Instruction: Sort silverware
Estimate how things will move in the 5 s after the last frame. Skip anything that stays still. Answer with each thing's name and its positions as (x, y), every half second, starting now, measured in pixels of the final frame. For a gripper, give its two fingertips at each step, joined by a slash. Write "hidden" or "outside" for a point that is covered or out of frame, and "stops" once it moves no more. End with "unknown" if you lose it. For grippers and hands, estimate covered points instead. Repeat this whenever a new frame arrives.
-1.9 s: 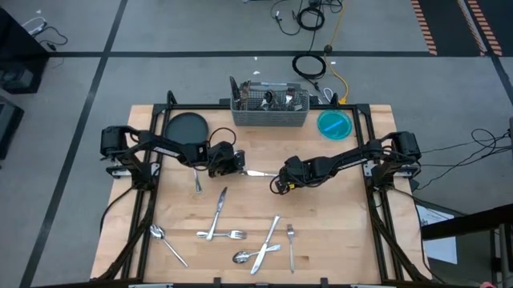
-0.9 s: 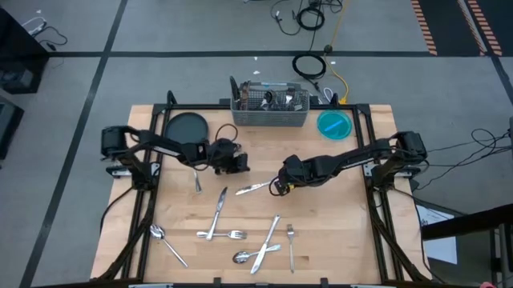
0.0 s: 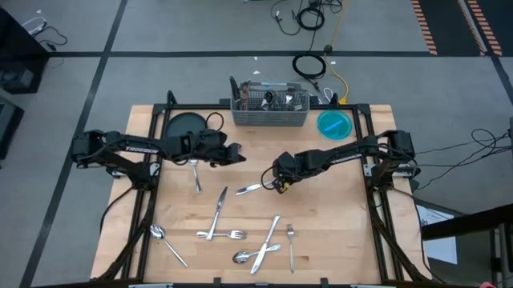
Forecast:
silver table knife: (265, 184) (261, 184) (259, 183) (259, 185) (258, 188) (261, 176) (264, 157) (264, 143) (264, 130) stops
robot's left gripper: (243, 161)/(246, 159) (236, 175)/(239, 174) (229, 184)/(234, 185) (236, 193)/(243, 194) (246, 200)/(246, 200) (250, 190)/(250, 190) (253, 170)/(253, 170) (255, 155)/(255, 155) (253, 142)/(253, 142) stops
robot's right gripper: (285, 177)/(285, 177) (286, 180)/(286, 180) (283, 181)/(283, 181) (283, 181)/(283, 181) (282, 180)/(282, 180) (284, 161)/(284, 161) (281, 140)/(281, 140) (261, 142)/(260, 130) (263, 148)/(262, 135) (263, 143)/(262, 131) (262, 135)/(261, 131)

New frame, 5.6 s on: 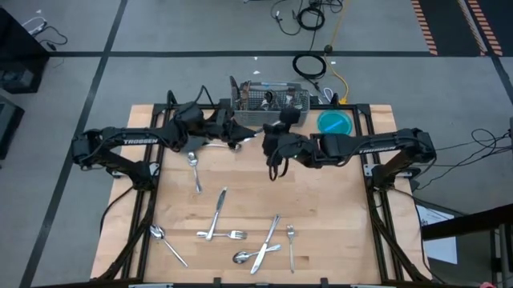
silver table knife: (267, 128) (266, 115) (260, 104) (250, 93) (248, 94) stops
robot's left gripper: (255, 133)/(254, 132) (248, 116)/(247, 114) (240, 102)/(238, 100) (192, 75)/(185, 77) (174, 77)/(166, 81) (176, 77)/(169, 80) (180, 78)/(173, 81) (215, 109)/(212, 111) (220, 139)/(222, 143) (226, 145)/(227, 150) (230, 150)/(230, 151)
robot's right gripper: (264, 125)/(264, 125) (258, 110)/(258, 110) (255, 106)/(255, 105) (239, 82)/(239, 82) (238, 88)/(238, 88) (243, 96)/(243, 96) (239, 103)/(245, 98) (260, 76)/(269, 66) (323, 83)/(334, 71) (326, 95)/(335, 83) (328, 101)/(337, 89)

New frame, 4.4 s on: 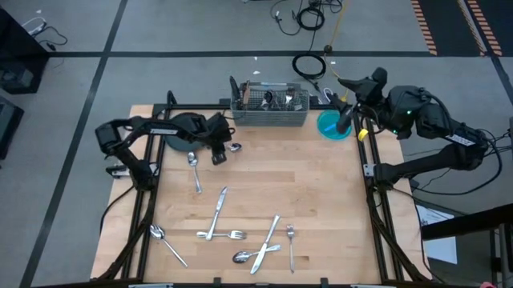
silver spoon: (222, 146) (223, 152) (241, 96) (250, 90) (251, 95) (250, 99) stops
robot's left gripper: (224, 145)/(225, 150) (228, 151)/(228, 151) (255, 89)/(255, 89) (253, 80)/(254, 80) (266, 85)/(267, 85) (268, 96)/(271, 98) (262, 85)/(270, 90) (200, 116)/(207, 121) (187, 155)/(195, 153) (192, 167)/(200, 166) (193, 173)/(201, 172)
robot's right gripper: (326, 94)/(336, 81) (325, 100)/(334, 88) (351, 103)/(357, 92) (352, 105)/(357, 95) (350, 110)/(355, 99) (349, 117)/(352, 105) (349, 118)/(352, 106) stops

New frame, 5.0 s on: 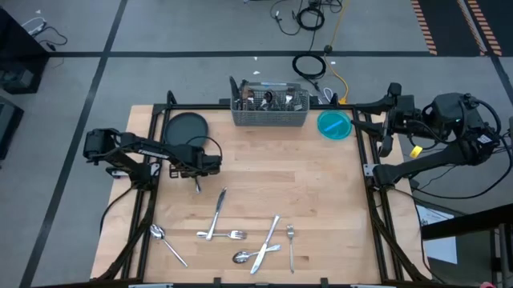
silver spoon: (195, 172) (196, 172) (206, 172) (223, 141) (239, 110) (250, 94) (252, 98) stops
robot's left gripper: (193, 173)/(201, 172) (194, 172)/(199, 172) (208, 169)/(209, 169) (245, 108)/(246, 109) (249, 80)/(250, 80) (258, 88)/(258, 88) (262, 95)/(267, 97) (267, 89)/(273, 94) (216, 112)/(219, 119) (199, 133)/(199, 141) (199, 133)/(200, 141)
robot's right gripper: (348, 122)/(351, 109) (348, 125)/(349, 113) (350, 122)/(352, 110) (361, 118)/(363, 106) (361, 118)/(363, 106) (362, 117)/(364, 105) (362, 118)/(364, 106) (346, 136)/(349, 125) (291, 193)/(288, 182) (271, 214)/(266, 203) (276, 237)/(268, 229)

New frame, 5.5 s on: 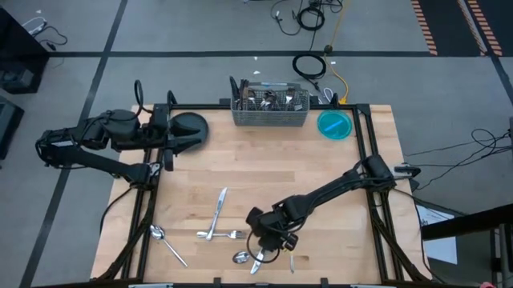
silver table knife: (265, 245) (266, 245) (265, 244) (260, 221) (252, 184) (244, 147) (242, 123) (241, 101) (240, 83) (244, 79) (248, 78)
silver spoon: (255, 254) (255, 254) (254, 252) (253, 250) (251, 247) stops
robot's left gripper: (200, 131)/(201, 139) (200, 131)/(201, 139) (200, 131)/(201, 139) (200, 131)/(201, 139) (200, 131)/(201, 139) (200, 129)/(201, 137) (199, 124)/(201, 132) stops
robot's right gripper: (268, 243)/(259, 236) (269, 242)/(263, 238) (269, 236)/(269, 236) (266, 232)/(265, 231) (259, 223)/(259, 222) (245, 153)/(245, 153) (246, 104)/(247, 104) (237, 83)/(237, 82) stops

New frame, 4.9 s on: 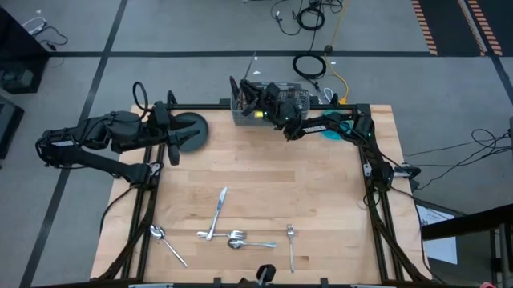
silver table knife: (247, 75) (253, 88) (247, 90) (242, 88) (242, 88) (243, 89) (242, 90) (241, 92) stops
robot's right gripper: (242, 81)/(242, 81) (245, 97)/(246, 97) (241, 95)/(241, 95) (244, 86)/(245, 86) (239, 86)/(240, 85) (241, 91)/(242, 91) (239, 98)/(240, 98) (239, 102)/(241, 102) (238, 103)/(241, 102) (235, 103)/(241, 100) (232, 90)/(241, 83)

